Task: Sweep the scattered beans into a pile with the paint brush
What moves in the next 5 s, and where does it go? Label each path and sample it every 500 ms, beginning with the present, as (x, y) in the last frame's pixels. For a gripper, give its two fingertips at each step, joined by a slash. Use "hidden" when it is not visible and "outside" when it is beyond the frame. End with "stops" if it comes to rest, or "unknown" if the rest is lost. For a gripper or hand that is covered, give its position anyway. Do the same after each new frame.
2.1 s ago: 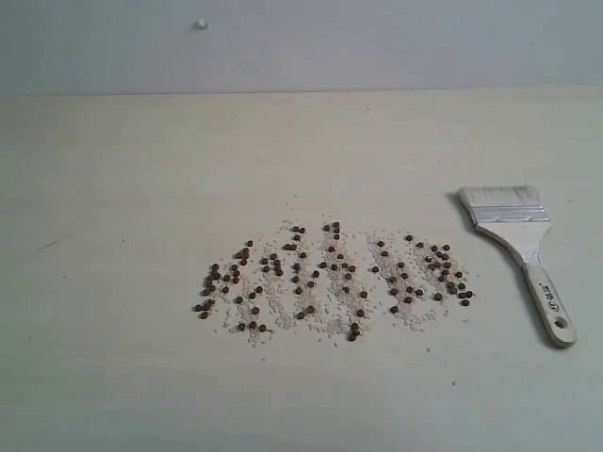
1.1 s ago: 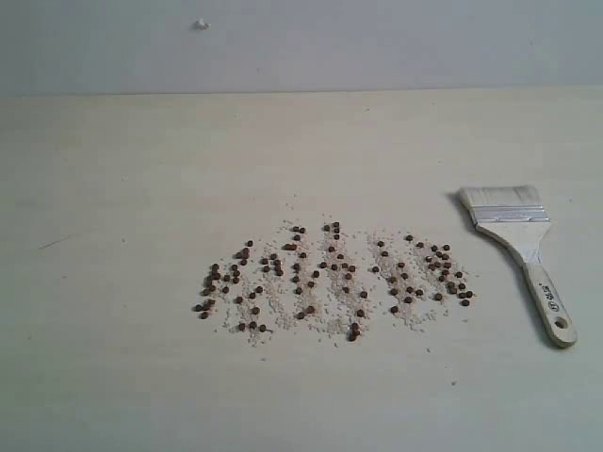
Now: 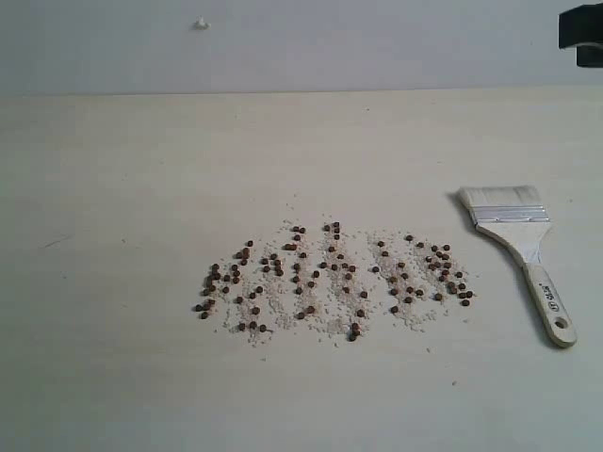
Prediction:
white paint brush: (521, 249) (521, 249) (521, 249) (521, 249) (520, 247) (518, 245) (516, 244) (521, 247) (551, 212) (547, 165) (482, 148)
right gripper: (581, 65)/(601, 65) (578, 218)/(601, 217) (547, 249)/(584, 248) (519, 267)/(562, 261) (521, 267)/(567, 264) (511, 263)/(555, 263) (501, 259)/(538, 262) (516, 265)/(546, 264) (548, 230)/(577, 224) (542, 190)/(564, 182) (483, 173)/(497, 161)

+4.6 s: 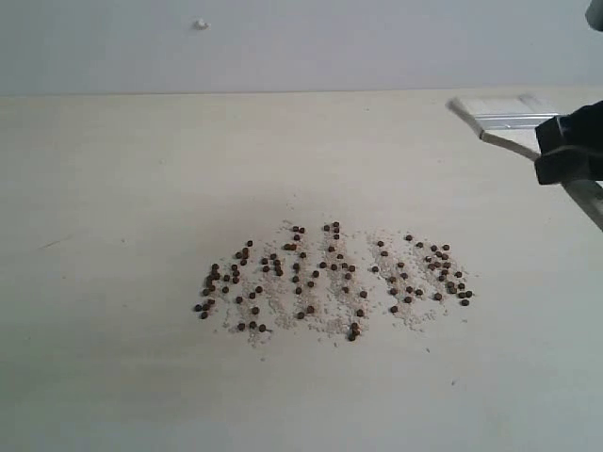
white paint brush: (546, 155) (466, 146) (325, 146) (288, 163) (287, 157) (294, 167) (295, 166) (294, 163) (295, 165) (295, 167) (292, 169)
left gripper: outside outside outside outside outside (125, 32)/(125, 39) (156, 65)/(152, 105) (192, 96)/(186, 157) (217, 112)/(212, 170) (237, 130)/(234, 179) (237, 157)/(236, 168)
right gripper: (541, 182)/(562, 173) (468, 171)/(481, 158) (337, 176)/(349, 162) (304, 193)/(316, 179) (303, 184)/(315, 170) (305, 190)/(317, 177) (305, 185)/(316, 174) (303, 182)/(315, 171) (303, 184)/(315, 173) stops

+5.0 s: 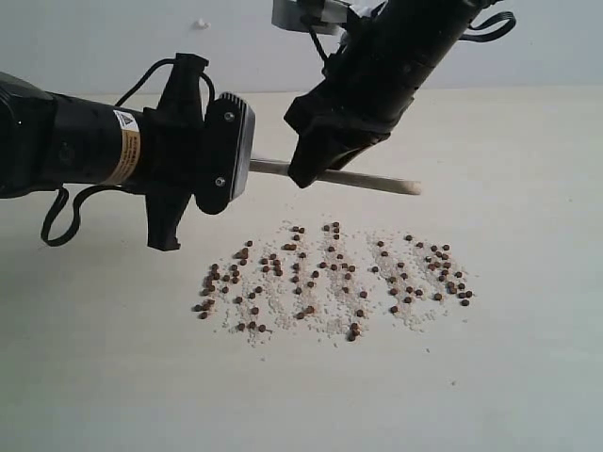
white paint brush: (292, 169) (288, 166) (253, 130) (222, 100) (204, 89) (206, 91) (222, 101) stops
left gripper: (237, 157)/(236, 168) (234, 156)/(233, 167) (212, 151)/(213, 159) (192, 144)/(195, 151) (180, 136)/(183, 142) (184, 140)/(187, 145) (199, 152)/(202, 157) (205, 156)/(208, 162) stops
right gripper: (300, 186)/(312, 175) (296, 132)/(332, 123) outside outside outside outside outside outside outside outside outside

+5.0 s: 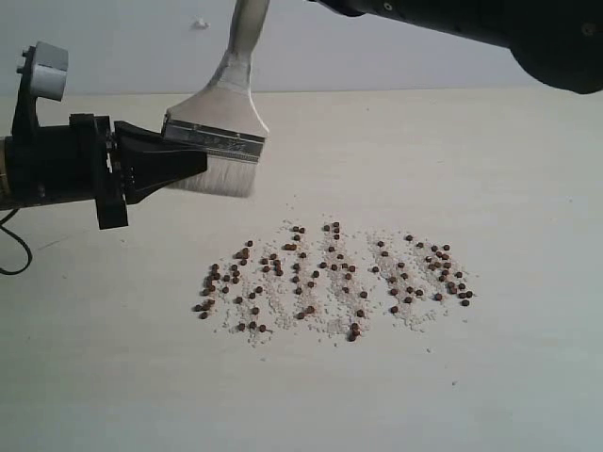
white paint brush: (225, 104) (226, 105) (226, 105) (226, 105) (223, 105) (216, 103) (211, 102) (214, 102) (221, 95) (229, 97) (231, 99)
left gripper: (204, 156)/(207, 162) (205, 156)/(208, 162) (205, 157)/(208, 164) (205, 158)/(208, 166) (206, 158)/(208, 167) (206, 158)/(209, 167) (206, 159)/(209, 167) (207, 157)/(210, 165) (213, 146)/(214, 151) (221, 147)/(222, 151) (222, 149)/(223, 153)
right gripper: outside outside outside outside outside outside outside outside (454, 38)/(446, 20) (428, 27)/(427, 14) (372, 30)/(372, 18)

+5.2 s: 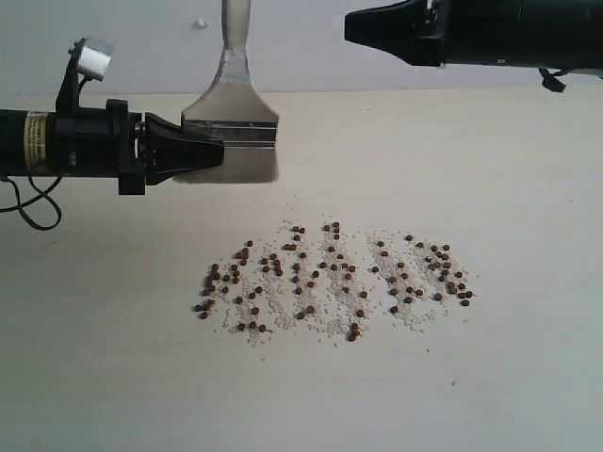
white paint brush: (232, 100) (252, 109) (250, 113) (249, 113) (260, 112) (331, 90) (437, 73) (526, 139) (546, 220) (600, 207) (562, 190)
left gripper: (222, 150)/(223, 154) (238, 158)/(239, 164) (238, 164)/(239, 169) (238, 165)/(239, 170) (237, 153)/(240, 172) (209, 154)/(212, 173) (145, 148)/(145, 155) (33, 73)/(36, 80) outside outside outside
right gripper: (346, 33)/(346, 21) (285, 16)/(285, 5) (245, 7)/(248, 2) (231, 0)/(235, 0) (234, 0)/(236, 0) outside outside outside (562, 72)/(572, 45) outside outside

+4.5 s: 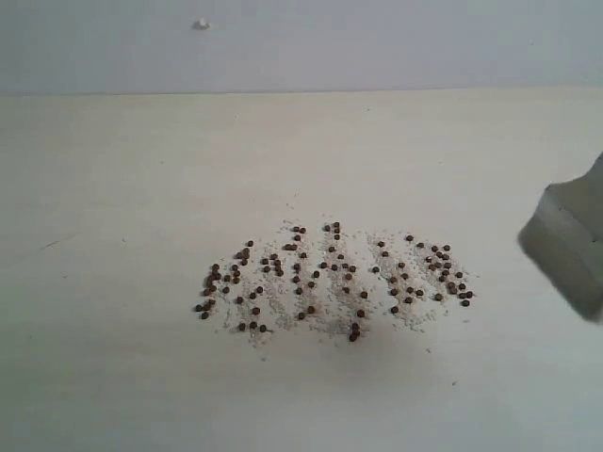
white paint brush: (600, 207) (562, 190) (524, 173) (485, 155) (327, 185) (236, 220) (245, 264) (272, 262) (280, 229) (289, 220) (300, 218)
brown beans and white grains: (334, 282) (334, 282) (334, 282) (334, 282) (334, 282) (336, 282) (340, 282) (350, 282) hidden hidden (360, 284)
right gripper: outside outside outside (562, 30)/(579, 8) (374, 83)/(394, 50) (260, 139)/(280, 110) (257, 201)/(273, 196) (273, 202)/(288, 201) (274, 163)/(291, 162) (288, 157)/(304, 159) (307, 162)/(321, 165)

